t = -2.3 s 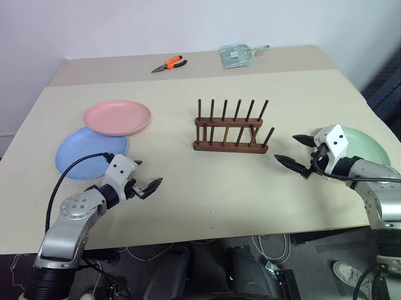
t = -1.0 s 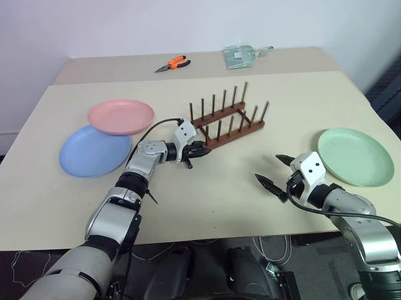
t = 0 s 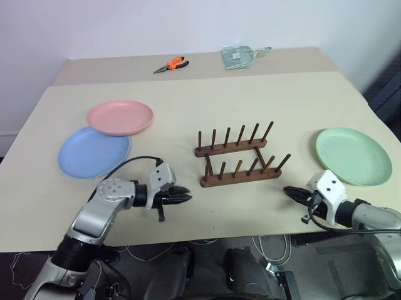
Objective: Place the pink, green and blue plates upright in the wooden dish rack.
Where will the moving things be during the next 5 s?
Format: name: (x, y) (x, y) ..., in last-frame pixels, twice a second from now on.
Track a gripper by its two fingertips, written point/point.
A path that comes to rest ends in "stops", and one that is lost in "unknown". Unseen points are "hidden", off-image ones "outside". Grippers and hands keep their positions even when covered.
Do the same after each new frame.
wooden dish rack: (239, 158) (240, 145) (238, 136) stops
pink plate: (120, 117) (123, 117) (122, 117) (122, 117) (122, 116) (167, 90) (219, 64) (269, 49) (283, 74) (279, 105) (280, 113)
left gripper: (190, 191)/(192, 197) (206, 175)/(208, 180) (158, 129)/(175, 134) (122, 114)/(140, 120) (113, 122)/(115, 127) (144, 103)/(147, 104) (185, 76)/(189, 75) (155, 86)/(175, 89) (189, 128)/(204, 146) (203, 145)/(217, 167) (205, 149)/(218, 171)
right gripper: (283, 190)/(284, 187) (263, 172)/(265, 169) (239, 167)/(248, 153) (222, 171)/(234, 149) (217, 171)/(228, 148) (218, 137)/(225, 122) (217, 99)/(216, 95) (259, 82)/(270, 80) (275, 92)/(285, 92) (274, 107)/(293, 101) (324, 99)/(357, 94)

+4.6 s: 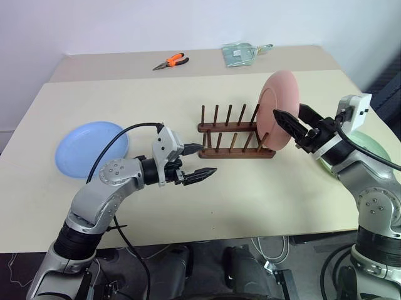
wooden dish rack: (236, 136) (238, 136) (236, 135) (234, 134) (236, 135) (236, 135) (236, 135) (236, 135) (236, 135) (234, 135) (228, 134)
pink plate: (278, 111) (280, 113) (277, 112) (275, 111) (277, 112) (277, 112) (277, 112) (277, 112) (276, 113) (275, 113) (268, 111)
green plate: (353, 157) (357, 158) (358, 135) (375, 51) (275, 40) (249, 93) (245, 113) (245, 113) (244, 113) (243, 113) (237, 111)
blue plate: (91, 150) (94, 149) (92, 150) (90, 151) (91, 150) (91, 150) (91, 150) (94, 147) (96, 145) (118, 128) (180, 76)
left gripper: (204, 147)/(217, 169) (206, 150)/(219, 172) (205, 151)/(217, 173) (200, 148)/(212, 169) (182, 135)/(196, 154) (182, 138)/(197, 157) (175, 142)/(189, 159) (136, 152)/(144, 160) (97, 162)/(99, 160) (86, 142)/(85, 137) (123, 69)/(129, 64)
right gripper: (273, 110)/(294, 103) (336, 96)/(372, 91) (333, 112)/(352, 107) (345, 70)/(354, 69) (279, 22)/(289, 23) (246, 79)/(256, 81) (232, 91)/(249, 91) (213, 109)/(228, 95) (194, 127)/(207, 98) (182, 137)/(193, 100) (176, 127)/(180, 100)

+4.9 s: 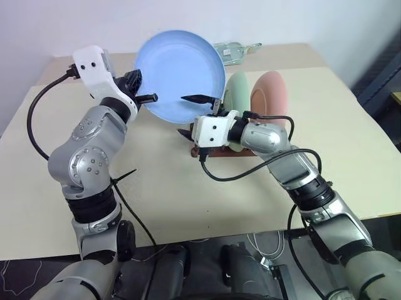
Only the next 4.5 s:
green plate: (237, 111) (236, 111) (236, 111) (236, 111) (240, 111) (247, 112) (253, 113) (255, 113) (252, 114) (247, 112)
blue plate: (180, 77) (180, 74) (190, 76) (204, 79) (204, 100) (204, 112) (206, 112) (209, 112) stops
left gripper: (137, 74)/(140, 71) (65, 47)/(84, 38) (97, 86)/(117, 84) (157, 141)/(172, 149) (165, 146)/(179, 155) (170, 149)/(184, 158) (179, 149)/(192, 160) (192, 152)/(203, 163) (193, 155)/(205, 167) (194, 156)/(206, 168)
right gripper: (177, 129)/(181, 97) (174, 119)/(175, 109) (185, 98)/(188, 96) (200, 75)/(207, 76) (192, 84)/(208, 85) (187, 84)/(213, 75) (228, 101)/(243, 89) (270, 130)/(270, 127) (264, 132)/(265, 129) (260, 131)/(261, 129)

